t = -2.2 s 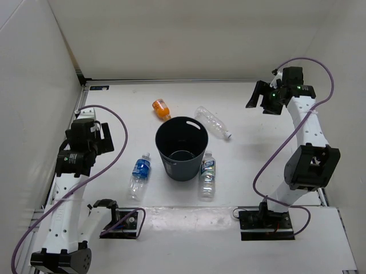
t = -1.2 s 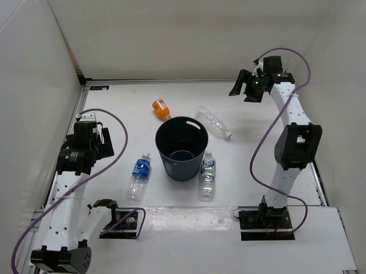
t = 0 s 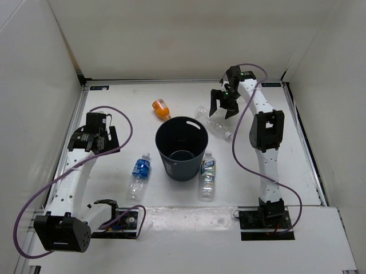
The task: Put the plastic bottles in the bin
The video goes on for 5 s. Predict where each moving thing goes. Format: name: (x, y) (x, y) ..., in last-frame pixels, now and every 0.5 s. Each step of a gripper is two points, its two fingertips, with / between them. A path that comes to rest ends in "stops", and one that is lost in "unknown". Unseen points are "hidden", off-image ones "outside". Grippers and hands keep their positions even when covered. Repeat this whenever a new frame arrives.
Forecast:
clear unlabeled bottle: (213, 122) (214, 125) (221, 119) (224, 97) (209, 86) (184, 121) (180, 143) (180, 143) (177, 143) (181, 143) (178, 144)
blue-label bottle: (140, 176) (140, 176) (140, 176) (140, 176) (140, 176) (140, 176) (140, 176) (140, 177) (141, 179) (133, 169) (128, 109)
robot's left gripper: (92, 154)/(113, 150) (92, 153)/(113, 150) (92, 153)/(113, 149) (93, 148)/(113, 144) (103, 145)/(122, 139) (107, 152)/(126, 146) (115, 154)/(133, 152) (131, 163)/(148, 163) (135, 172)/(152, 170) (127, 161)/(138, 159) (111, 92)/(124, 90)
robot's right gripper: (210, 116)/(224, 119) (206, 126)/(219, 128) (210, 126)/(220, 128) (221, 85)/(228, 89) (197, 88)/(200, 86) (177, 121)/(180, 111) (216, 71)/(226, 73) (240, 62)/(248, 71) (248, 57)/(255, 68) (245, 56)/(250, 67) (241, 63)/(247, 74)

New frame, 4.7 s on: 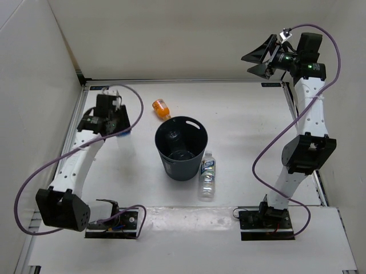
blue-label bottle: (124, 136) (133, 83) (177, 102) (184, 129) (186, 140) (186, 140) (186, 140) (186, 140) (186, 140) (184, 140) (181, 140)
robot's left gripper: (117, 130)/(129, 127) (126, 75)/(140, 75) (174, 94)/(188, 99) (168, 93)/(188, 101) (113, 99)/(137, 97) (96, 131)/(115, 122) (100, 133)/(119, 124) (102, 143)/(120, 134) (103, 152)/(121, 142) (98, 160)/(119, 154) (95, 160)/(117, 155)
robot's right gripper: (242, 58)/(247, 69) (244, 69)/(251, 81) (249, 72)/(255, 86) (244, 75)/(254, 85) (228, 94)/(247, 94) (240, 89)/(260, 84) (227, 122)/(246, 112) (231, 146)/(249, 143) (218, 157)/(236, 157) (200, 167)/(216, 169) (203, 169)/(216, 171)

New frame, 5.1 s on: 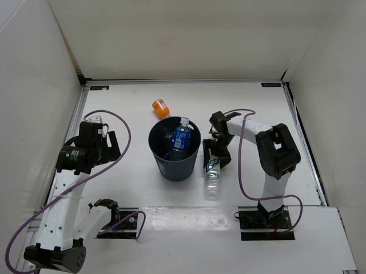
clear bottle with green and white label: (213, 174) (236, 123) (216, 105) (189, 112) (173, 132) (169, 137) stops
robot's left gripper: (95, 160)/(116, 155) (101, 156)/(121, 148) (108, 151)/(126, 142) (109, 152)/(128, 144) (107, 152)/(126, 145) (106, 132)/(123, 122) (133, 100)/(147, 92) (150, 104)/(162, 96) (152, 109)/(165, 101) stops
robot's right gripper: (205, 168)/(218, 169) (228, 120)/(241, 124) (212, 98)/(225, 93) (177, 116)/(185, 104) (175, 116)/(185, 100) (207, 87)/(223, 76) (235, 73)/(252, 76) (239, 73)/(255, 76) (245, 74)/(263, 78) (245, 76)/(262, 81) (248, 76)/(265, 81)

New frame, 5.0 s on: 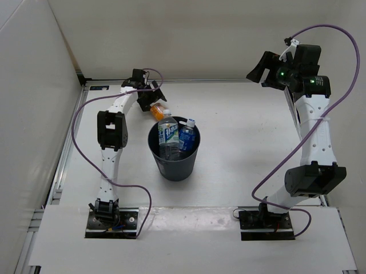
small orange bottle: (160, 113) (160, 112) (161, 112) (161, 112) (161, 111) (162, 111) (157, 111) (125, 96) (119, 91) (147, 126) (160, 132)
robot's left gripper: (153, 110)/(165, 101) (142, 113)/(155, 105) (141, 109)/(154, 100) (144, 103)/(156, 93) (152, 113)/(164, 103) (156, 114)/(168, 105) (155, 114)/(164, 107) (116, 94)/(125, 85) (108, 81)/(123, 77) (140, 113)/(155, 115) (157, 119)/(170, 122)
robot's right gripper: (248, 76)/(264, 81) (245, 78)/(261, 82) (243, 81)/(258, 86) (240, 81)/(256, 85) (239, 87)/(253, 92) (244, 86)/(258, 92) (250, 83)/(263, 90) (251, 84)/(262, 94) (240, 94)/(250, 106) (241, 105)/(253, 114) (245, 113)/(259, 121)

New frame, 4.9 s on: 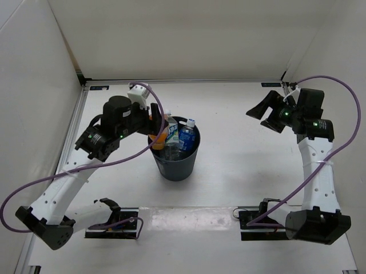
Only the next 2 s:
blue-label bottle: (185, 141) (194, 141) stops
clear bottle with green and white label: (169, 137) (180, 135) stops
small orange bottle: (158, 132) (164, 132) (165, 131) stops
dark gray bin: (174, 148) (181, 147) stops
robot's left gripper: (154, 119)/(167, 122) (161, 121)/(174, 122) (154, 106)/(175, 111) (111, 103)/(136, 103) (80, 150)/(99, 139)
robot's right gripper: (247, 113)/(261, 122) (242, 110)/(257, 116) (242, 110)/(258, 116) (250, 106)/(262, 116) (249, 105)/(261, 116)

